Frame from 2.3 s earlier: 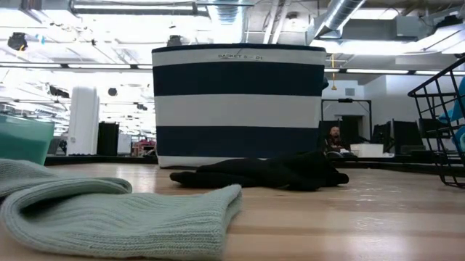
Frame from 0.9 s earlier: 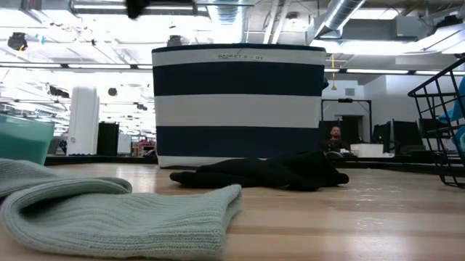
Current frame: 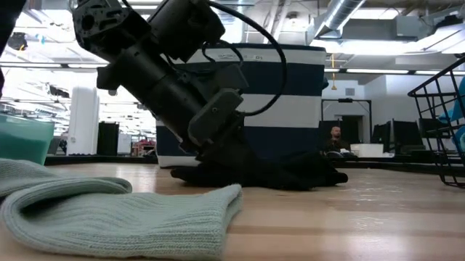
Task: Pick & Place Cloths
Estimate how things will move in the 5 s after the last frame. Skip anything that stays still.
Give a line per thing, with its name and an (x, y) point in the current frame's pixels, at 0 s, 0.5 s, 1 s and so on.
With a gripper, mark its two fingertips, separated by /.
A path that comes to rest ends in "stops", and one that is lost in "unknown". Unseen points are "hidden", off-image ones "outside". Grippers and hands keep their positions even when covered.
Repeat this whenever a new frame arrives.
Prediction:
black sock: (262, 172) (247, 163) (272, 3) hidden (246, 175) (253, 169) (258, 152) (263, 134) (203, 87) (98, 22) (4, 10)
robot's left gripper: (245, 177)/(261, 178) (250, 163)/(252, 162) outside outside outside (230, 90)/(231, 62) (239, 149)/(241, 134) (243, 134)/(243, 133) outside outside outside
robot's right gripper: outside outside outside outside outside outside outside outside outside outside outside/(375, 12)

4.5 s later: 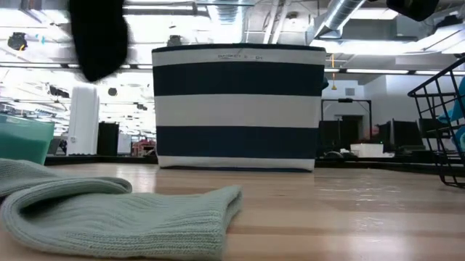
black sock: (98, 22) (4, 10) (7, 83) hidden hidden hidden hidden hidden hidden hidden hidden
robot's left gripper: outside outside outside outside outside outside outside (141, 78)/(126, 37) (94, 195)/(59, 195) (121, 92)/(120, 92) outside
robot's right gripper: outside outside/(375, 12) outside/(376, 12) outside/(377, 15) outside/(376, 20) stops

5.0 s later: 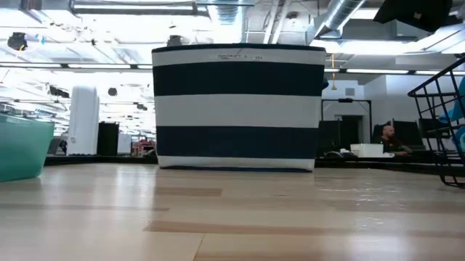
robot's left gripper: outside outside outside outside outside outside outside outside (51, 4)/(51, 4) (17, 15)/(17, 14) (17, 13)/(17, 13)
robot's right gripper: outside/(375, 21) outside/(372, 23) (366, 5)/(366, 31) (367, 7)/(367, 33) (367, 7)/(367, 33) outside outside (384, 2)/(384, 2) (383, 45)/(383, 45) (383, 55)/(383, 55) (383, 55)/(383, 55)

